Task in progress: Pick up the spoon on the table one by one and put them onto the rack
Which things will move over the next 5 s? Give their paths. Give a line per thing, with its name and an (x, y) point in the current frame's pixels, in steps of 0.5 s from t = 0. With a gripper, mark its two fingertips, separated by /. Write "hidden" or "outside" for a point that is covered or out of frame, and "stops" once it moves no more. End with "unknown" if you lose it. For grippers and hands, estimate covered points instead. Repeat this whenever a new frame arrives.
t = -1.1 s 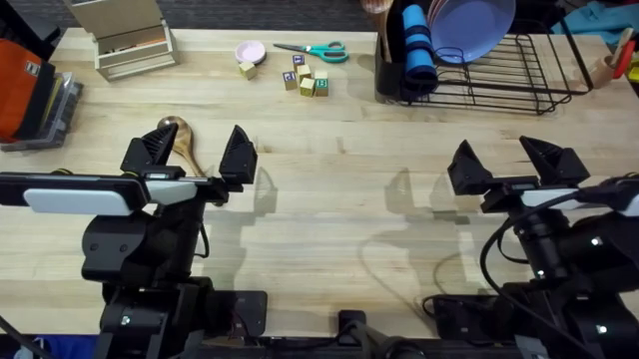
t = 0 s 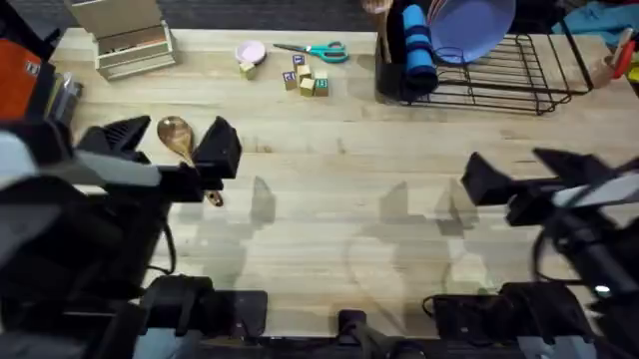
wooden spoon: (188, 157) (188, 157) (188, 157) (188, 157) (188, 157) (188, 157) (188, 157) (188, 157) (193, 149) (201, 139) (208, 130)
robot's left gripper: (148, 117)/(213, 117) (93, 53)/(180, 52) (90, 38)/(179, 38) (94, 79)/(167, 57) (108, 123)/(164, 93) (132, 146)/(180, 120) (152, 153)/(195, 131) (168, 165)/(207, 144) (182, 154)/(192, 149) (187, 149)/(188, 149) (207, 123)/(207, 123)
robot's right gripper: (480, 149)/(538, 147) (540, 82)/(619, 80) (541, 59)/(620, 58) stops

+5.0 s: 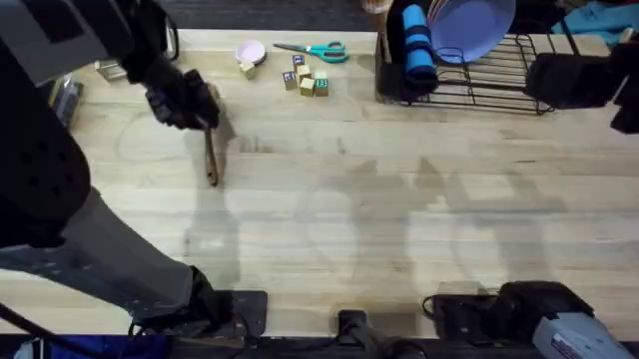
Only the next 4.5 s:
wooden spoon: (208, 130) (239, 87) (270, 27) (336, 7) (391, 4) (400, 11) (397, 21) (396, 25) stops
robot's left gripper: (207, 123)/(207, 123) (239, 84)/(239, 84) (273, 12)/(273, 12) outside outside outside (407, 21)/(407, 21) (392, 27)/(415, 25) (388, 21)/(416, 19) (335, 30)/(385, 34)

